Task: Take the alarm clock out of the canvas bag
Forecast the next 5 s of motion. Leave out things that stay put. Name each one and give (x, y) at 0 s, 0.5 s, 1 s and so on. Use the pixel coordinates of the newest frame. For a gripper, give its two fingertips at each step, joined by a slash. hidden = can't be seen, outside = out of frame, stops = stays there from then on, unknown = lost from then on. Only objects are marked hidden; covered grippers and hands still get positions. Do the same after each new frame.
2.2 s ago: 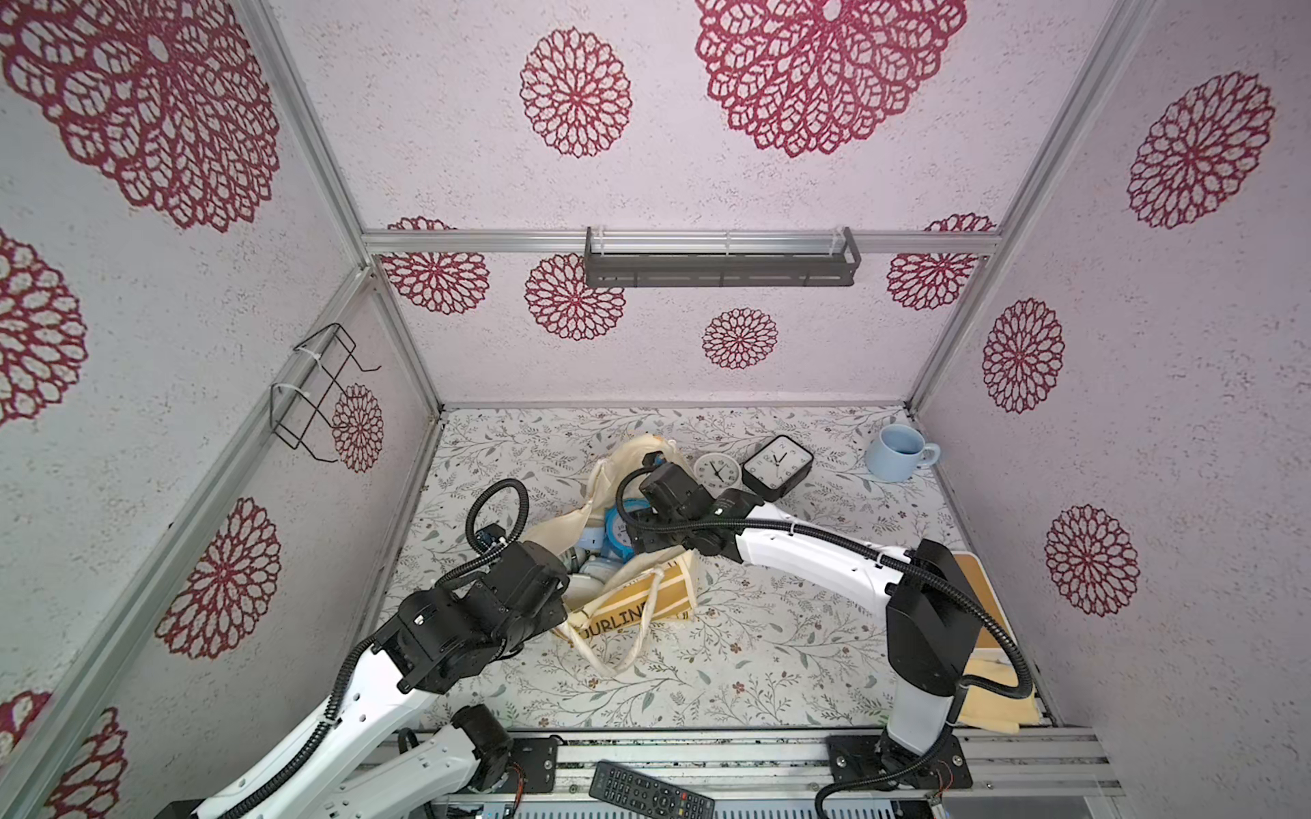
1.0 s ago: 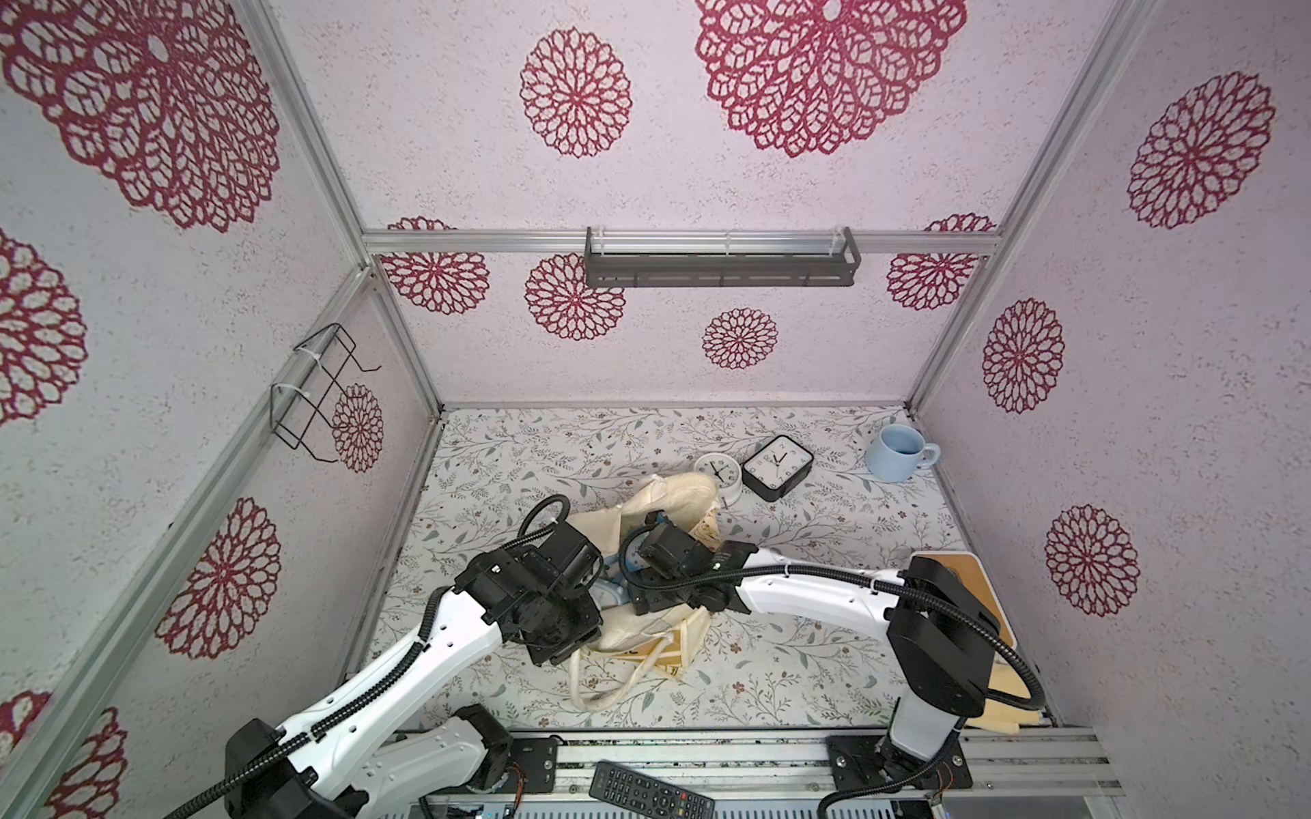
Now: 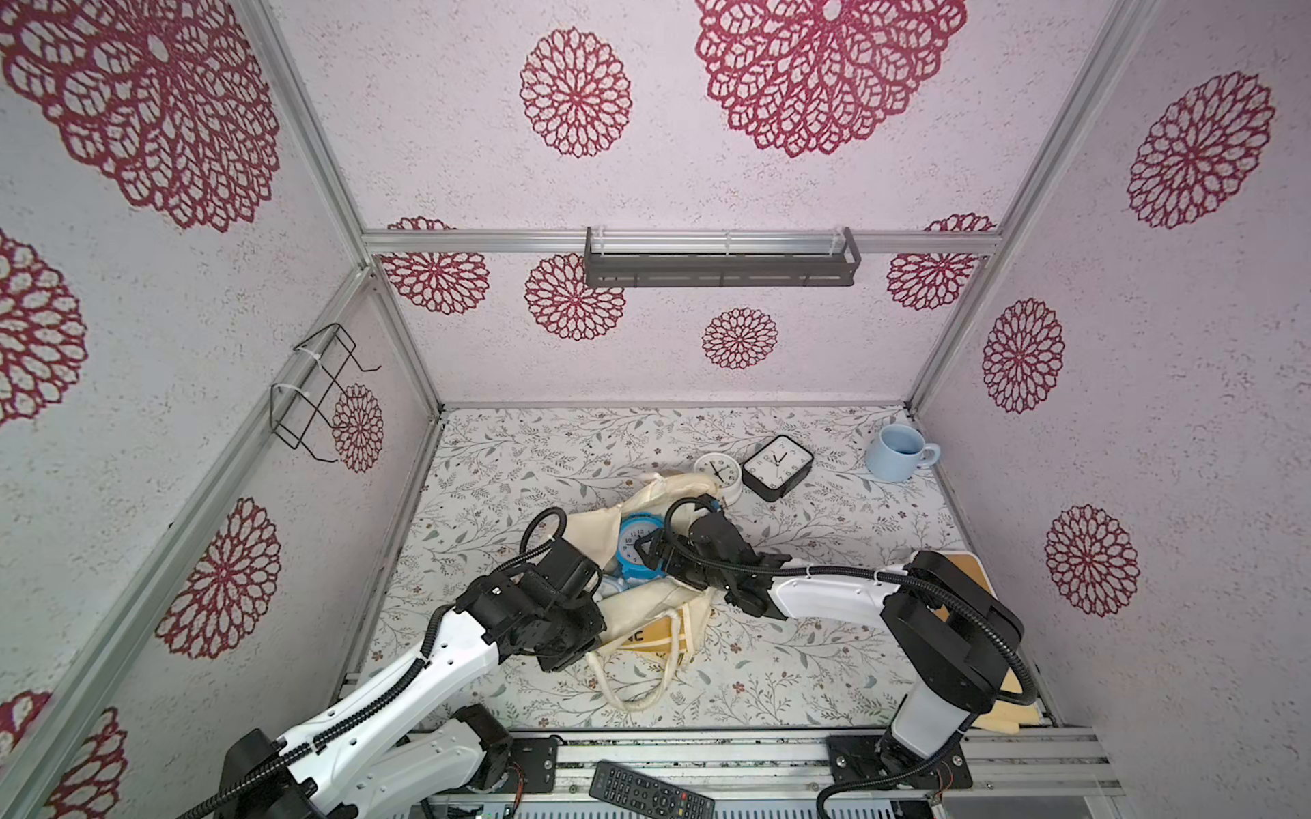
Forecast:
cream canvas bag: (637, 575) (637, 575) (635, 571) (633, 569) (633, 567) (638, 564) (643, 561) (651, 554) (659, 547) stops
bright blue round alarm clock: (643, 545) (641, 543) (639, 541) (639, 541) (639, 538) (659, 523) (678, 508) (743, 509) (808, 511) (831, 506) (828, 500)
pale blue square alarm clock: (612, 584) (615, 581) (615, 577) (612, 577) (612, 577) (606, 560) (600, 543) (605, 538) stops
robot's left gripper: (594, 647)/(598, 644) (595, 648)/(599, 645) (593, 650)/(597, 647) (589, 654)/(594, 651) (588, 653)/(593, 650) (569, 637)/(574, 634) (557, 615)/(562, 612) (563, 596)/(568, 594) (576, 587)/(581, 585) stops
robot's right gripper: (638, 546)/(671, 562) (643, 549)/(667, 558) (636, 537)/(660, 552) (637, 524)/(652, 546) (640, 537)/(654, 552) (646, 533)/(662, 541) (692, 512)/(708, 517) (807, 490)/(819, 504) (840, 516)/(848, 534) (834, 498)/(843, 518) (832, 499)/(843, 524)

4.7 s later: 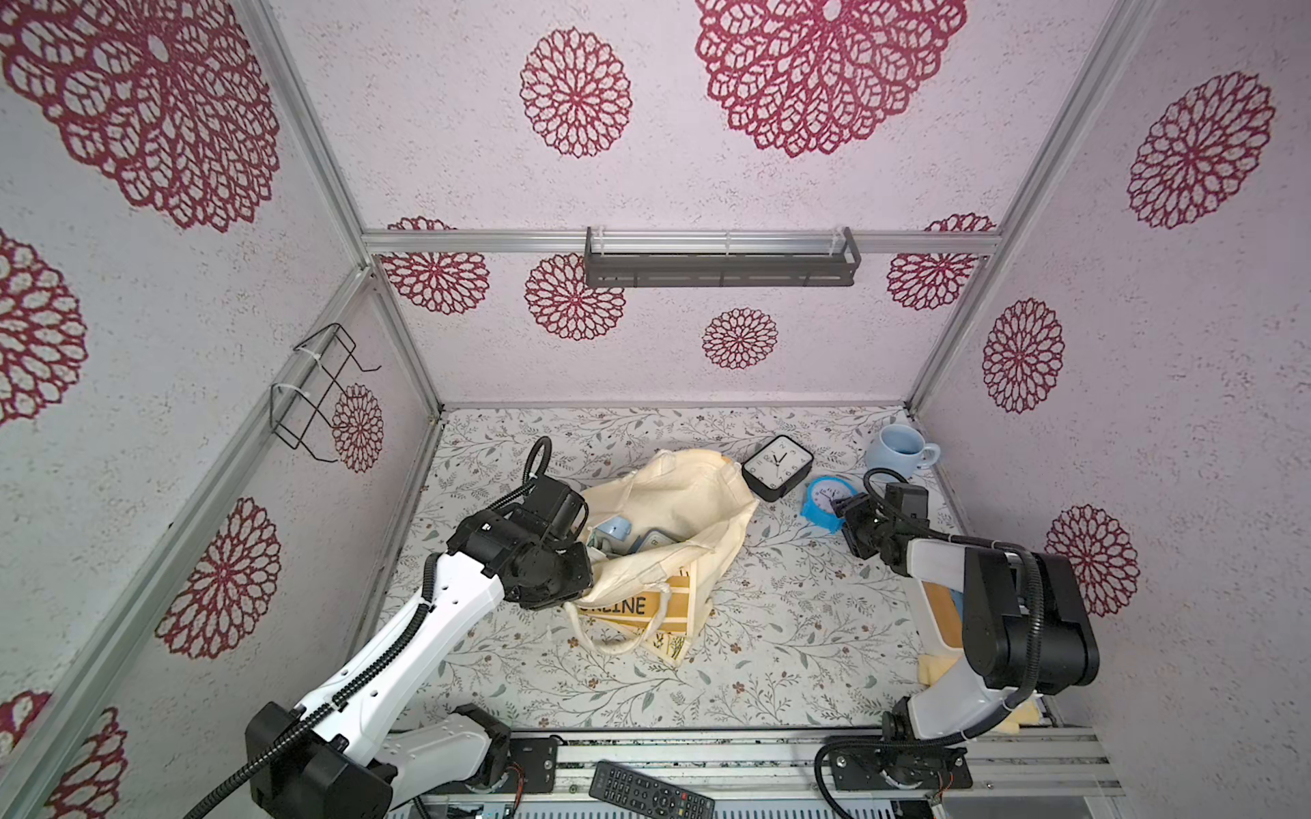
cream canvas bag: (662, 545) (662, 545) (662, 545) (664, 553) (660, 557) (652, 562) (644, 567) (633, 559) (629, 559) (638, 582) (641, 585)
pale blue square alarm clock: (612, 532) (612, 532) (616, 532) (624, 530) (631, 532) (639, 532) (642, 532) (635, 529) (626, 532) (623, 543) (621, 545)
dark blue square alarm clock: (655, 547) (655, 547) (655, 547) (660, 552) (668, 561) (668, 567) (665, 572) (648, 572) (632, 579) (633, 592) (632, 592)
robot's left gripper: (578, 590)/(583, 589) (578, 591)/(583, 590) (574, 599)/(580, 598) (572, 563)/(577, 562) (547, 528)/(580, 524) (527, 548)/(569, 521) (571, 628)/(601, 591) (583, 503)/(585, 501) (567, 593)/(570, 591) (585, 625)/(587, 624) (582, 640)/(584, 639)
robot's right gripper: (833, 502)/(843, 527) (830, 495)/(842, 520) (833, 460)/(848, 485) (735, 456)/(767, 463) (734, 510)/(743, 511) (736, 520)/(741, 522) (711, 521)/(715, 522) (703, 531)/(707, 533) (721, 560)/(725, 563) (710, 518)/(737, 525) (590, 539)/(616, 530)

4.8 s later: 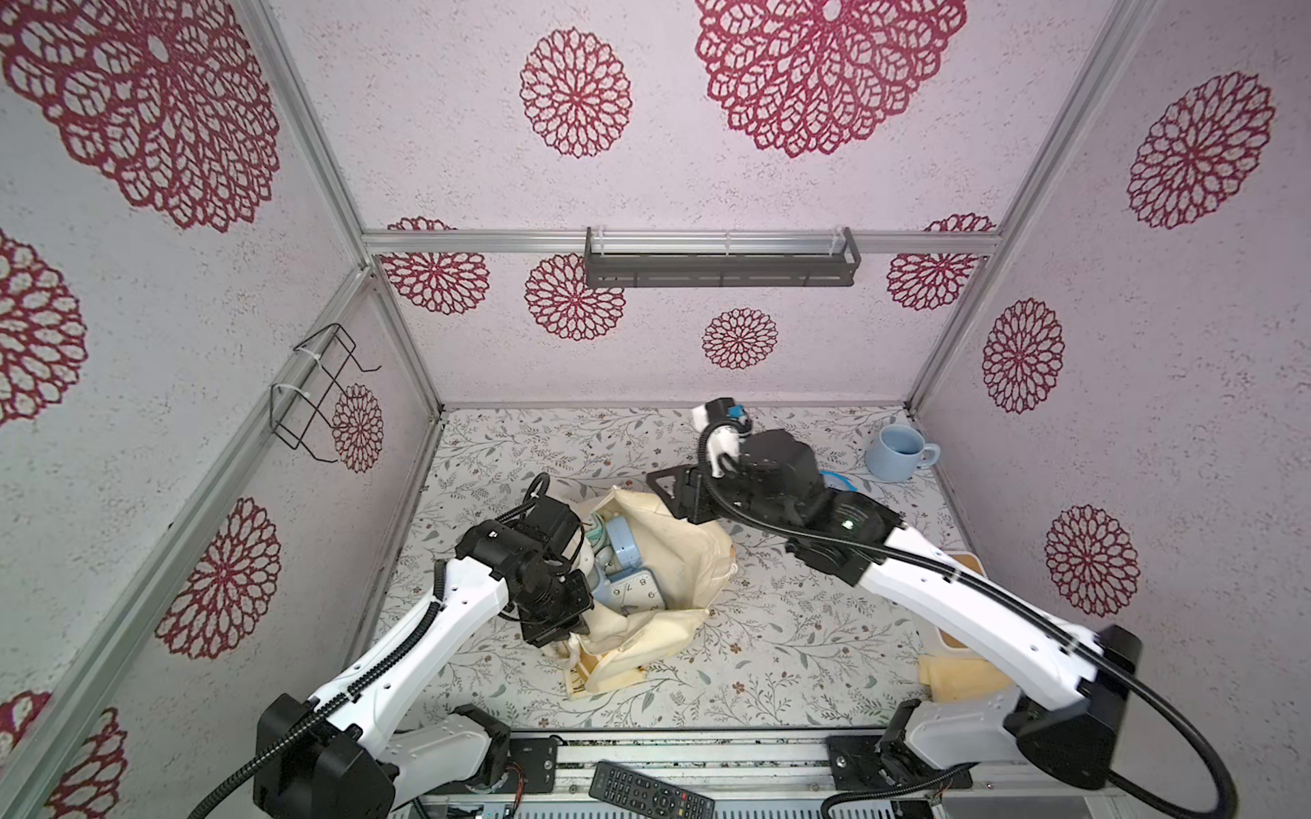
cream canvas bag: (643, 584) (637, 587) (630, 590) (627, 588) (623, 583) (616, 568) (610, 557) stops
white round alarm clock: (576, 561) hidden hidden hidden (598, 529) (697, 496) (789, 498) hidden (862, 534) stops
dark blue square alarm clock: (633, 592) (631, 592) (629, 592) (627, 589) (622, 585) (610, 578) (602, 571) stops
robot's left gripper: (586, 635)/(588, 634) (577, 638)/(579, 637) (573, 635)/(576, 634) (571, 632)/(574, 631) (560, 614)/(562, 613) (551, 560)/(554, 560) (559, 541)/(562, 540) stops
robot's right gripper: (645, 482)/(672, 477) (569, 567)/(598, 559) (551, 557)/(581, 556) (557, 554)/(573, 553) (597, 527)/(615, 522) (705, 486)/(726, 480) (813, 527)/(836, 525) (833, 534)/(852, 527) (875, 538)/(896, 530) (855, 537)/(881, 528) (828, 547)/(861, 540)

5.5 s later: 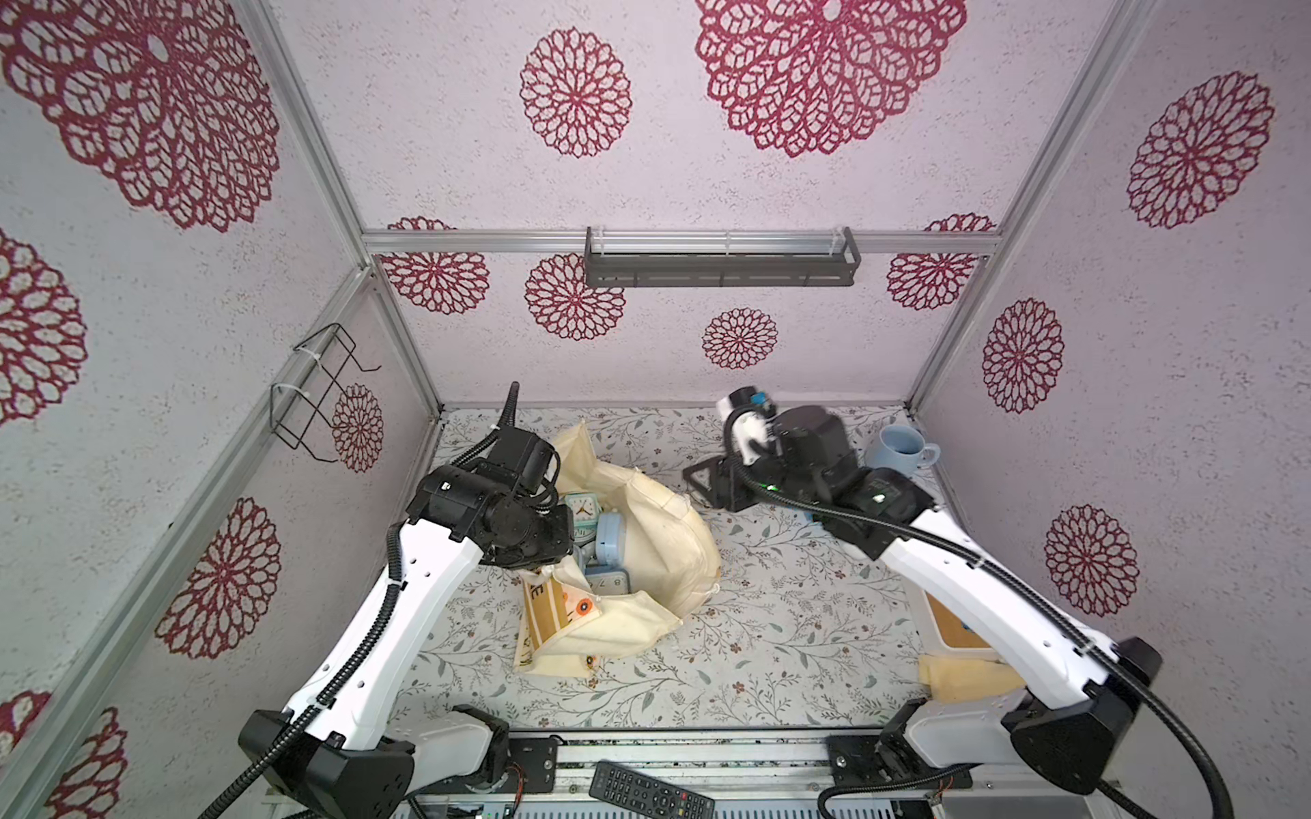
cream canvas bag: (610, 557) (581, 558) (565, 553) (560, 549) (570, 553) (600, 567) (601, 564) (603, 561) stops
dark blue square alarm clock: (604, 584) (579, 570) (565, 566) (561, 566) (570, 578) (588, 596) (589, 594) stops
robot's left gripper: (564, 551)/(566, 551) (526, 533)/(529, 532) (507, 521)/(549, 499) (519, 577)/(564, 542) (554, 629)/(557, 626) (570, 684)/(572, 683) (572, 685)/(574, 684) (574, 672)/(575, 671) stops
robot's right gripper: (682, 477)/(706, 469) (580, 629)/(608, 613) (582, 615)/(615, 601) (578, 579)/(613, 568) (589, 563)/(624, 558) (608, 542)/(639, 551) (609, 550)/(644, 549) (616, 538)/(656, 538) (613, 547)/(653, 556) (619, 557)/(652, 568) (612, 539)/(642, 544)

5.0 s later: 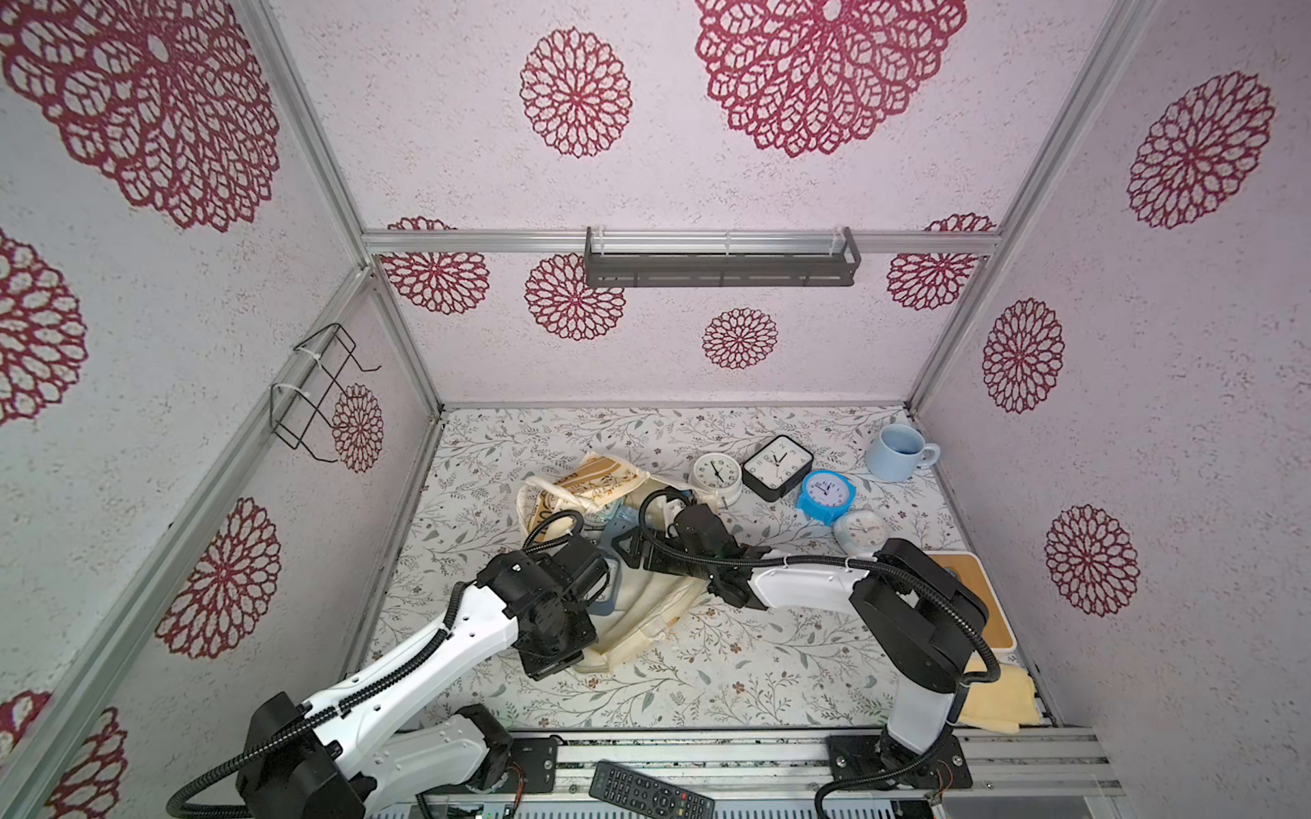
pale blue square alarm clock: (619, 530) (620, 527) (621, 525) (623, 524) (625, 520) (624, 521) (635, 510) (674, 478) (733, 450) hidden (754, 514)
mint green alarm clock: (594, 530) (597, 527) (599, 525) (600, 524) (600, 517) (598, 506) (612, 506) (649, 521) (646, 516) stops
robot's left gripper: (573, 664)/(575, 663) (574, 664)/(576, 663) (576, 662)/(578, 662) (577, 662)/(578, 661) (577, 661)/(579, 660) (578, 659)/(579, 659) (564, 639)/(566, 638) (552, 620)/(554, 620) (520, 593)/(522, 592) stops
robot's right gripper: (613, 542)/(643, 547) (607, 524)/(639, 535) (614, 529)/(648, 542) (624, 535)/(648, 540) (618, 526)/(643, 529) (623, 519)/(642, 521) (620, 510)/(638, 507) (673, 490)/(691, 480) (760, 463)/(785, 453) (771, 528)/(790, 515) (769, 530)/(781, 513)

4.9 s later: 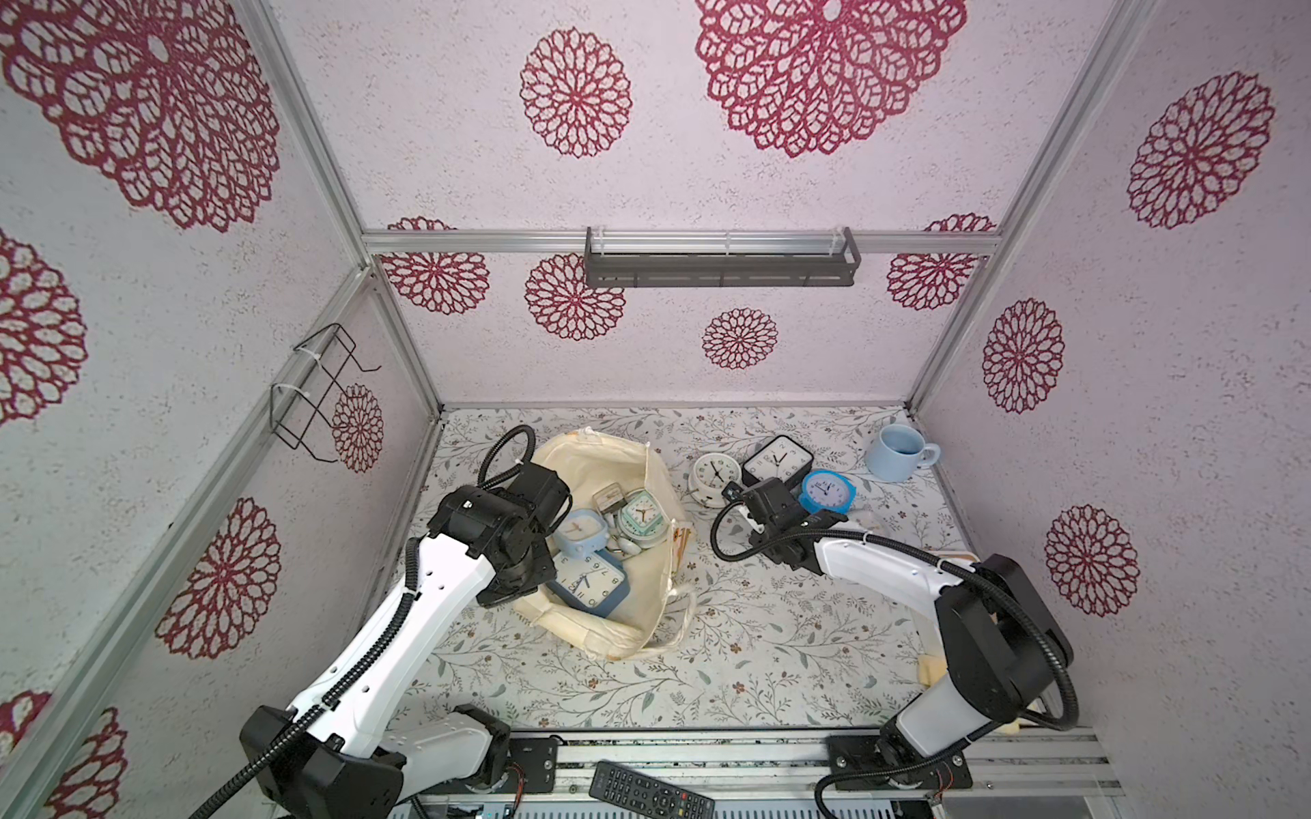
cream canvas bag: (606, 543) (604, 542) (602, 541) (602, 541) (606, 549) (606, 547) (615, 545) (621, 540) (623, 537) stops
mint green alarm clock: (639, 516) (638, 518) (637, 520) (637, 520) (633, 526) (627, 526) hidden hidden hidden hidden (621, 493)
dark blue square alarm clock: (588, 581) (588, 580) (588, 579) (588, 579) (592, 586) (600, 586) (610, 581) (623, 581) hidden (620, 572) (617, 573)
robot's left gripper: (517, 585)/(519, 585) (519, 583)/(521, 582) (520, 579)/(522, 579) (521, 580)/(523, 579) (535, 586)/(537, 585) (554, 585)/(556, 585) (574, 588)/(575, 588) (581, 603)/(583, 602) stops
robot's right gripper: (770, 530)/(784, 513) (754, 521)/(769, 500) (748, 526)/(769, 498) (754, 531)/(782, 500) (743, 472)/(782, 451) (625, 533)/(655, 521) (602, 518)/(637, 535) (588, 518)/(633, 526) (601, 507)/(645, 515) (620, 475)/(662, 487) (617, 507)/(657, 505)

